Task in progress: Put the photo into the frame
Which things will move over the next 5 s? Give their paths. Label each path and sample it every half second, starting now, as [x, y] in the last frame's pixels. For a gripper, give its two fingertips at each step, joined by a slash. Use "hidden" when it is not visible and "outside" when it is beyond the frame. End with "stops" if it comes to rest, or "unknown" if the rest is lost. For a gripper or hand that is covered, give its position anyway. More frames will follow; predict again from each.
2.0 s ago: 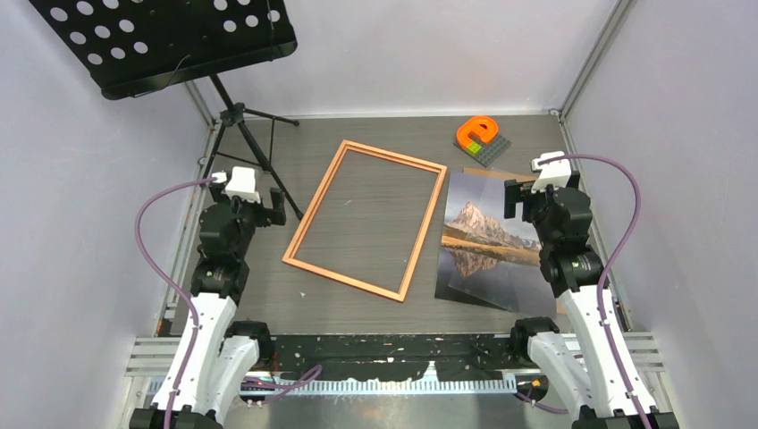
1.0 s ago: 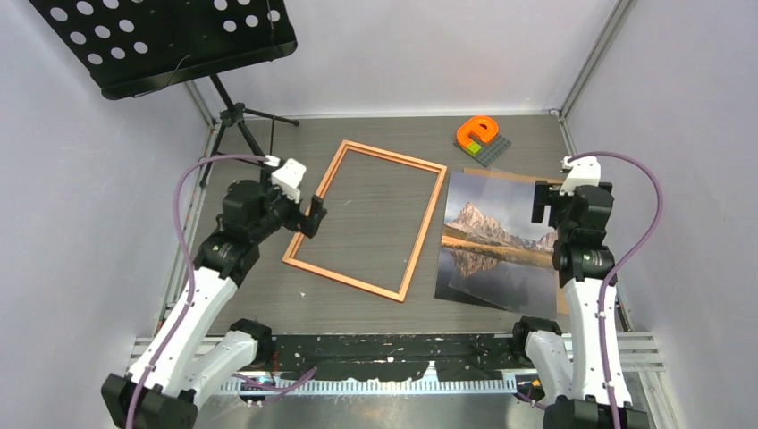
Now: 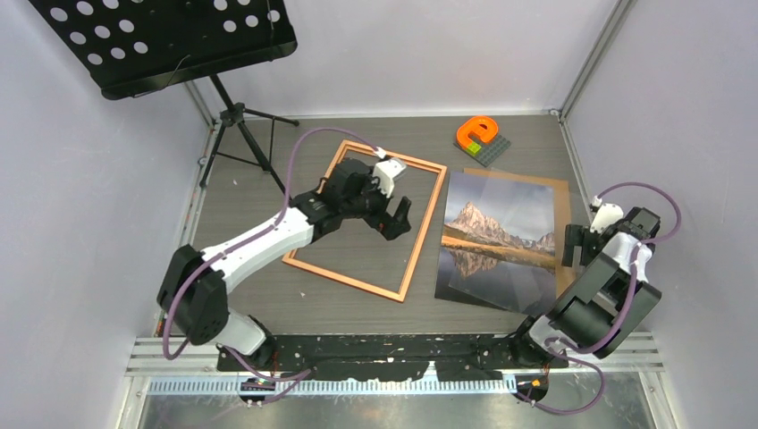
robot's left gripper: [388, 205]/[411, 227] [439, 210]/[462, 226] [456, 222]/[479, 232] [464, 234]/[489, 242] [465, 236]/[491, 243] [470, 240]/[495, 246] [470, 241]/[495, 247] [471, 242]/[496, 247] [469, 242]/[494, 248] [464, 241]/[488, 247] [463, 241]/[487, 247]
robot's right gripper: [564, 262]/[600, 267] [558, 262]/[590, 267] [560, 258]/[591, 262] [561, 256]/[592, 260] [561, 255]/[592, 259] [562, 253]/[593, 258] [563, 248]/[591, 253] [562, 244]/[587, 247] [563, 246]/[586, 248] [561, 245]/[580, 245] [561, 242]/[576, 240]

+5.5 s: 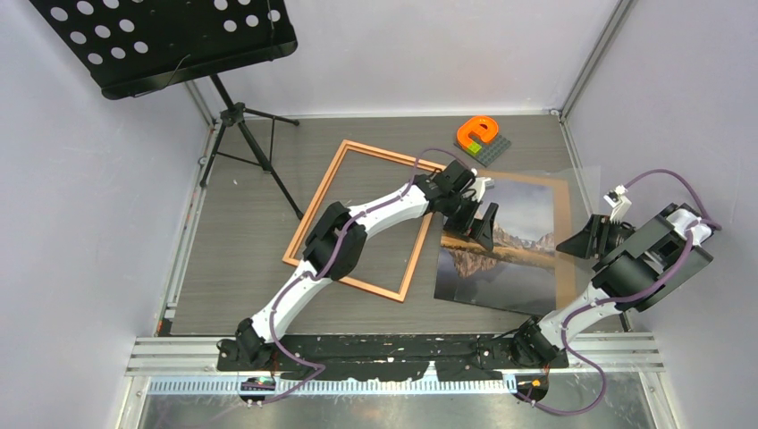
clear plastic sheet: [533, 235] [532, 230] [530, 222] [521, 204] [510, 188] [500, 169] [494, 143] [488, 118] [465, 125] [420, 155] [404, 187]
robot's left gripper: [470, 242]/[493, 250] [470, 242]/[493, 251] [451, 229]/[475, 240] [405, 190]/[430, 202] [340, 193]/[369, 197] [293, 210]/[324, 213] [283, 215]/[315, 219] [280, 209]/[312, 212] [273, 209]/[306, 211] [272, 216]/[305, 216] [287, 234]/[316, 232]
robot's right gripper: [558, 246]/[567, 247] [559, 248]/[562, 248] [562, 242]/[562, 242] [565, 221]/[565, 221] [537, 200]/[537, 200] [515, 190]/[515, 190] [517, 161]/[517, 161] [517, 119]/[517, 119] [496, 121]/[496, 121] [452, 160]/[452, 160] [434, 186]/[434, 186]

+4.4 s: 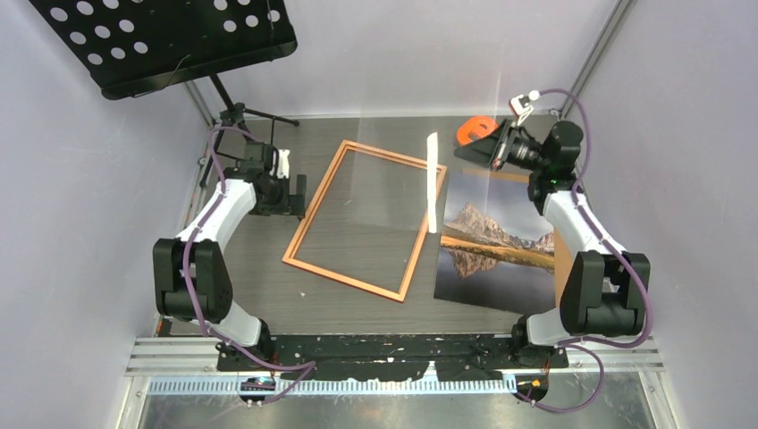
clear plastic sheet: [422, 152] [406, 183] [401, 195] [397, 199] [393, 200] [390, 203] [387, 204] stops
robot's left gripper: [271, 214]/[304, 215] [285, 233]/[314, 231] [298, 242]/[324, 237] [309, 249]/[332, 243] [312, 252]/[335, 246] [309, 247]/[332, 241] [310, 244]/[334, 239] stops
robot's right gripper: [457, 152]/[457, 152] [435, 186]/[435, 186] [433, 194]/[433, 194] [429, 201]/[429, 201] [422, 198]/[422, 198] [419, 200]/[419, 200] [412, 203]/[412, 203] [410, 205]/[410, 205] stops

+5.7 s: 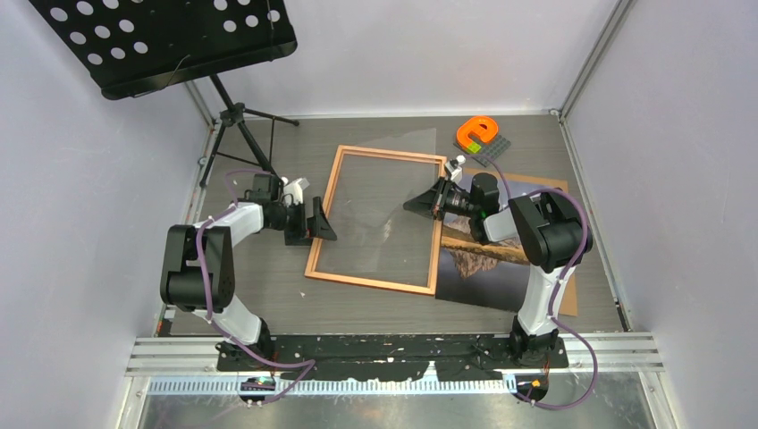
robot's right gripper: [404, 206]/[404, 206] [404, 208]/[404, 209] [404, 212]/[404, 212] [404, 212]/[404, 212] [405, 214]/[405, 214] [405, 215]/[405, 215] [405, 215]/[405, 216] [405, 215]/[405, 215] [406, 214]/[406, 215] [407, 216]/[407, 216] [406, 216]/[412, 220]

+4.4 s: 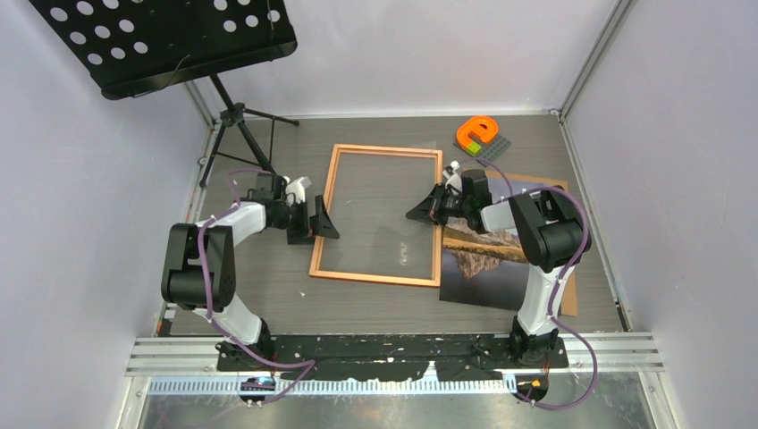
robot's left gripper: [317, 242]/[339, 235] [318, 242]/[340, 236] [319, 242]/[343, 238] [345, 202]/[371, 210] [380, 215]/[405, 221] [388, 212]/[414, 216] stops
robot's right gripper: [407, 216]/[407, 216] [406, 216]/[412, 220] [406, 216]/[414, 220] [406, 217]/[414, 221] [406, 216]/[414, 220] [406, 216]/[414, 220] [406, 216]/[415, 220] [406, 214]/[417, 219] [409, 210]/[422, 214] [415, 215]/[428, 218] [419, 214]/[433, 217]

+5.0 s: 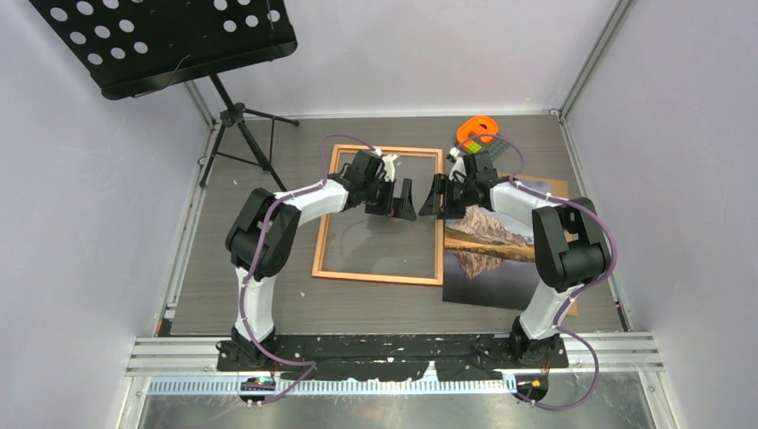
wooden picture frame: [383, 212] [383, 212] [383, 212] [383, 212] [383, 212] [383, 212] [383, 212] [378, 216] [375, 227] stops
clear plastic sheet: [383, 212] [383, 212] [383, 212] [383, 212] [383, 212] [383, 212] [383, 212] [378, 216] [375, 227] stops
robot's left gripper: [391, 214]/[416, 218] [390, 214]/[415, 218] [389, 215]/[414, 219] [383, 207]/[409, 212] [353, 201]/[380, 215] [339, 208]/[366, 224] [332, 209]/[359, 223] [321, 206]/[350, 218] [319, 207]/[348, 220] [319, 211]/[348, 224] [340, 205]/[366, 219]
robot's right gripper: [420, 214]/[434, 217] [423, 211]/[438, 213] [425, 208]/[440, 209] [432, 201]/[447, 200] [438, 204]/[450, 203] [435, 200]/[446, 198] [436, 203]/[443, 202] [433, 204]/[437, 203] [430, 213]/[435, 213] [422, 203]/[447, 200] [471, 195]/[505, 187]

